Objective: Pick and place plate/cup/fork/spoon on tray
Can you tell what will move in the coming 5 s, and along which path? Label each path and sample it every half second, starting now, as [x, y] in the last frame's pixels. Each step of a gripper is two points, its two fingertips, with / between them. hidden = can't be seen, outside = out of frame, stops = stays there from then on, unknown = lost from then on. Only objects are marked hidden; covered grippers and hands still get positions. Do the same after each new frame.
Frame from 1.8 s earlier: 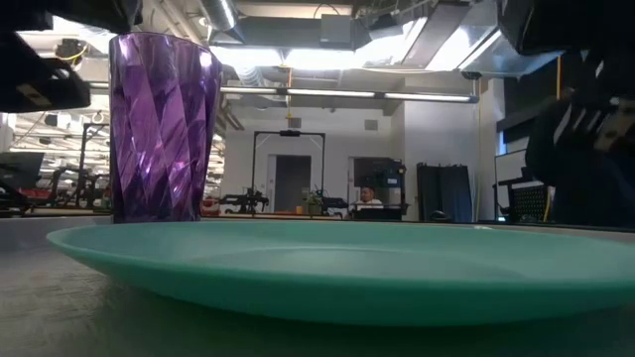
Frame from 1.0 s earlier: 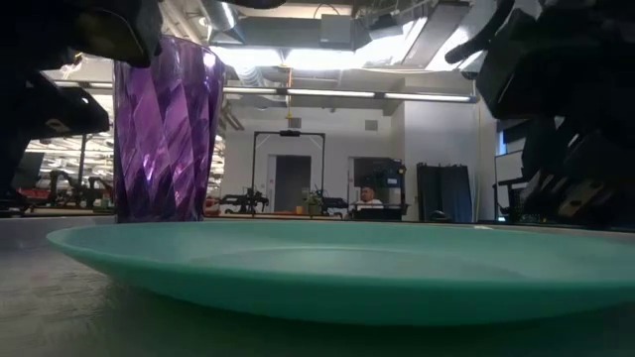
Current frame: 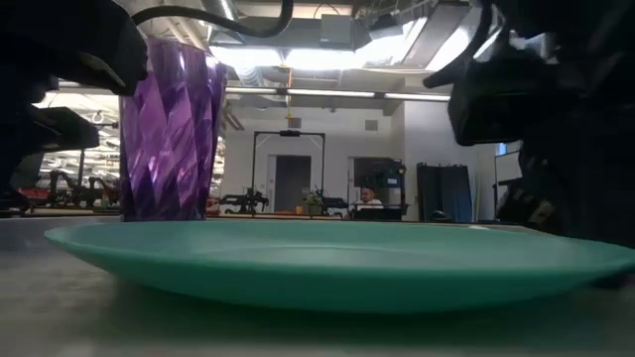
gray tray: [320, 288] [323, 283] [326, 278] [327, 275] [328, 274] [324, 269] [315, 260] [315, 252] [318, 247] [322, 245] [324, 245]
green plate: [344, 265] [337, 256] [329, 246] [324, 241] [326, 241] [315, 238] [295, 235] [296, 232] [301, 230] [305, 229] [307, 228]
purple faceted cup: [171, 143] [187, 149] [203, 154] [212, 158] [213, 158] [206, 161] [194, 165] [198, 169] [212, 174] [220, 175] [223, 176]
wooden-handled fork: hidden hidden hidden [587, 255] [587, 254] [572, 250] [539, 242] [522, 239] hidden hidden hidden
robot's left gripper: outside [67, 262]/[67, 262] [70, 249]/[70, 249] [21, 248]/[21, 248] [16, 247]/[16, 247] [37, 243]/[37, 243] [89, 242]/[89, 242] [97, 258]/[97, 258] [130, 253]/[130, 253] [148, 248]/[148, 248] [150, 215]/[150, 215]
robot's right gripper: [604, 302]/[603, 303] [543, 294]/[543, 295] [563, 261]/[563, 261] [623, 249]/[623, 250] [580, 279]/[580, 279] [534, 277]/[534, 277] [483, 268]/[483, 268] [472, 267]/[472, 267] [455, 263]/[455, 263] [448, 261]/[448, 261] [463, 242]/[462, 242]

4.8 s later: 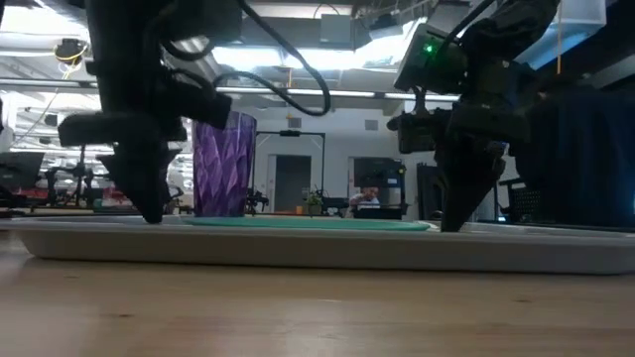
robot's left gripper: [155, 228]/[155, 228] [150, 165]/[150, 165] [188, 14]/[188, 14] outside outside outside outside outside outside outside [74, 9]/[74, 9]
robot's right gripper: [444, 246]/[444, 246] [447, 167]/[447, 167] outside outside outside outside outside outside outside [567, 9]/[567, 10] [569, 24]/[568, 24]

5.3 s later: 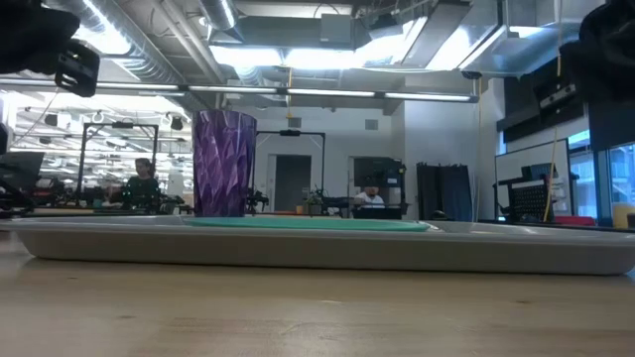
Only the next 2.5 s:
robot's right gripper: [567, 46]/[567, 46] [568, 58]/[566, 59] stops

